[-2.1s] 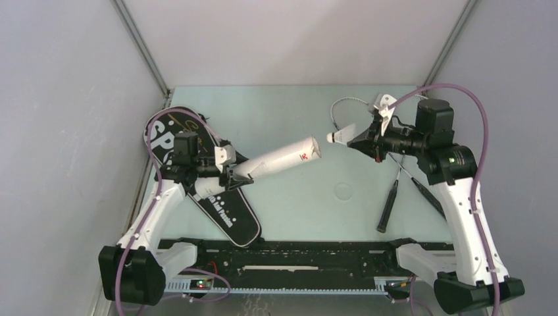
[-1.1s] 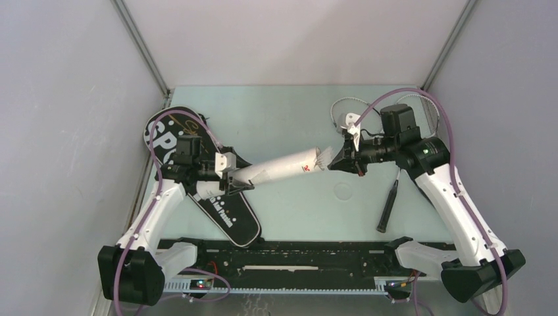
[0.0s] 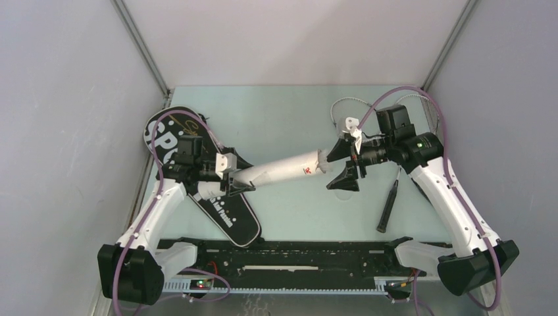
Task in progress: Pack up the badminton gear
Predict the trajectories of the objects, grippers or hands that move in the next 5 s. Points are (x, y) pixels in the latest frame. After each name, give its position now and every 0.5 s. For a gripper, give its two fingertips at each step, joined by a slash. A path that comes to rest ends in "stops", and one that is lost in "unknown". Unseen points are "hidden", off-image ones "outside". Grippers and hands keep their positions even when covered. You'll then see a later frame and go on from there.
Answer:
white shuttlecock tube: (260, 175) (259, 175) (259, 175) (259, 174) (259, 174) (262, 168) (276, 159) (284, 160) (286, 162) (288, 163) (290, 163)
robot's left gripper: (256, 170)/(256, 187) (256, 169)/(256, 187) (255, 171)/(255, 187) (255, 170)/(256, 186) (254, 170)/(255, 186) (258, 164)/(260, 179) (270, 153)/(275, 166) (279, 157)/(284, 169) (283, 160)/(287, 172) stops
robot's right gripper: (327, 186)/(325, 162) (313, 192)/(310, 169) (307, 192)/(305, 170) (318, 190)/(318, 166) (326, 184)/(328, 161) (334, 174)/(342, 155) (348, 172)/(362, 159) (351, 176)/(366, 165) (352, 178)/(367, 167) (351, 173)/(368, 164) (344, 145)/(360, 142)

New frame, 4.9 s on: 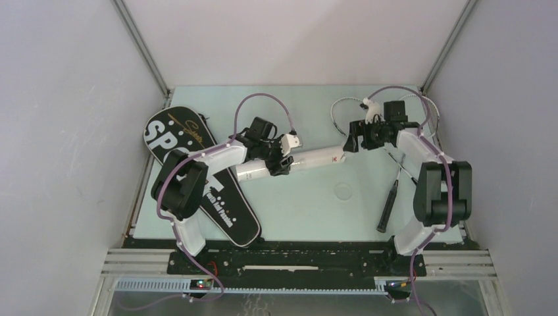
white shuttlecock tube: (290, 163) (292, 161) (293, 159) (295, 160) (298, 164) (301, 163) (302, 163) (302, 164) (302, 161) (297, 158) (281, 148)
robot's left gripper: (286, 160)/(289, 173) (286, 160)/(290, 173) (287, 159)/(291, 171) (290, 158)/(294, 170) (292, 159)/(296, 171) (297, 161)/(300, 172) (298, 162)/(301, 173) (298, 162)/(301, 173) (298, 158)/(300, 170) (294, 155)/(297, 168) (276, 145)/(281, 158)
robot's right gripper: (345, 149)/(361, 146) (339, 147)/(353, 146) (340, 147)/(350, 149) (340, 147)/(347, 151) (339, 149)/(343, 155) (341, 148)/(343, 154) (340, 154)/(341, 159) (341, 150)/(344, 155) (351, 149)/(355, 154) (367, 142)/(373, 146) (354, 178)/(363, 170)

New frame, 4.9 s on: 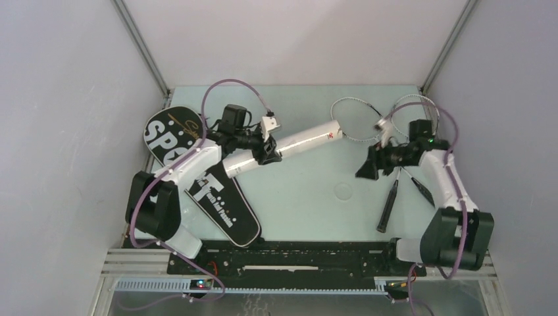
white shuttlecock tube: (282, 148) (270, 145) (269, 144) (269, 144) (270, 146) (273, 157) (276, 167) stops
clear round tube lid: (344, 191) hidden hidden hidden (352, 167) (347, 158) (338, 154) stops
robot's left gripper: (278, 146)/(282, 159) (264, 142)/(270, 155) (264, 142)/(270, 154) (264, 141)/(270, 154) (266, 144)/(271, 157) (268, 160)/(269, 174) (271, 163)/(270, 177) stops
robot's right gripper: (356, 174)/(365, 167) (340, 201)/(345, 190) (340, 202)/(343, 193) (340, 200)/(340, 200) (353, 171)/(353, 171) (349, 155)/(349, 155) (340, 159)/(340, 159) stops

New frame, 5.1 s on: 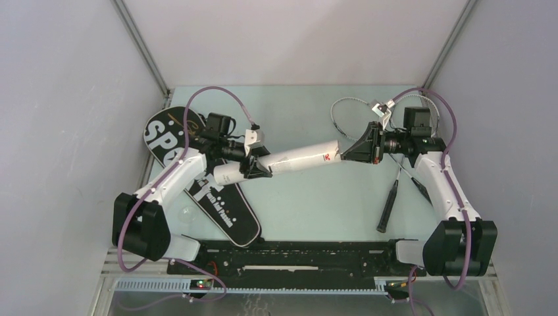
white shuttlecock tube: (276, 163) (276, 166) (276, 168) (276, 168) (267, 161) (261, 157) (257, 154) (260, 159) (264, 163) (267, 165) (269, 166)
clear round tube lid: (340, 151) (338, 153) (342, 161) (354, 194) (354, 194) hidden hidden hidden (342, 139) (335, 145) (330, 148)
robot's left gripper: (273, 160)/(273, 174) (273, 162)/(272, 177) (273, 164)/(272, 179) (274, 164)/(272, 179) (265, 159)/(266, 174) (252, 151)/(255, 164) (252, 151)/(255, 164) (253, 154)/(255, 168) (260, 159)/(259, 175) (263, 161)/(262, 177) (264, 162)/(262, 177)
robot's right gripper: (341, 156)/(341, 156) (338, 157)/(338, 156) (341, 156)/(341, 156) (342, 157)/(343, 156) (350, 191)/(356, 183) (349, 206)/(353, 197) (350, 207)/(352, 201) (348, 180)/(348, 180) (339, 146)/(339, 146) (333, 150)/(333, 150) (331, 154)/(331, 154)

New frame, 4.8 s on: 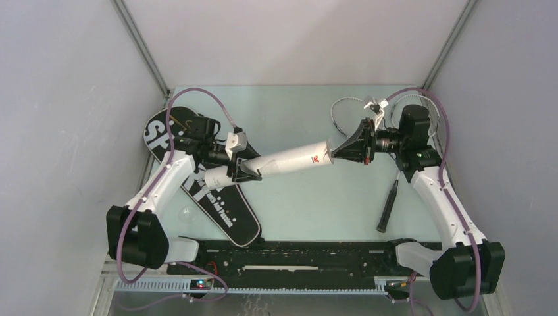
white shuttlecock tube: (269, 166) (269, 166) (269, 167) (269, 167) (269, 167) (269, 167) (269, 168) (269, 163) (271, 155) (274, 150) (278, 147)
clear round tube lid: (330, 148) (330, 149) (330, 149) (330, 150) (330, 151) (330, 151) (330, 153) (331, 145) (334, 130) (336, 121) (337, 113)
robot's left gripper: (264, 162)/(262, 177) (264, 162)/(263, 178) (264, 162)/(263, 178) (264, 162)/(263, 178) (264, 162)/(263, 178) (264, 163)/(263, 178) (265, 163)/(263, 179) (265, 163)/(263, 179) (266, 155)/(266, 169) (269, 143)/(271, 155) (273, 147)/(274, 160)
robot's right gripper: (332, 153)/(332, 153) (331, 153)/(331, 153) (331, 156)/(331, 156) (330, 157)/(330, 157) (330, 158)/(330, 158) (330, 161)/(329, 159) (329, 162)/(329, 162) (332, 159)/(332, 159) (337, 136)/(337, 136) (342, 120)/(342, 120) (343, 114)/(343, 114)

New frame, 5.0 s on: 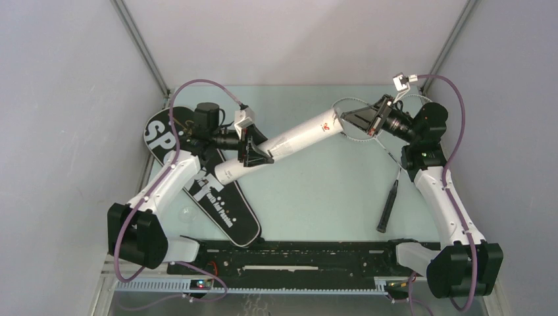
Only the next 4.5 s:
white shuttlecock tube: (278, 147) (279, 145) (280, 145) (281, 145) (282, 146) (282, 151) (281, 161) (276, 178) (269, 182) (264, 180)
clear round tube lid: (337, 113) (339, 111) (340, 110) (340, 109) (340, 108) (342, 113) (343, 116) (342, 143) (338, 168) (336, 189)
robot's left gripper: (273, 146)/(274, 160) (275, 145)/(277, 158) (276, 144)/(277, 158) (277, 146)/(279, 159) (277, 145)/(279, 159) (278, 144)/(279, 158) (278, 149)/(278, 165) (272, 176)/(267, 192) (268, 176)/(263, 192) (261, 171)/(257, 188)
robot's right gripper: (343, 114)/(343, 114) (343, 112)/(343, 112) (344, 111)/(344, 111) (343, 111)/(343, 111) (344, 109)/(344, 109) (343, 112)/(343, 112) (342, 114)/(342, 114) (355, 137)/(355, 137) (343, 169)/(343, 169) (332, 187)/(332, 187)

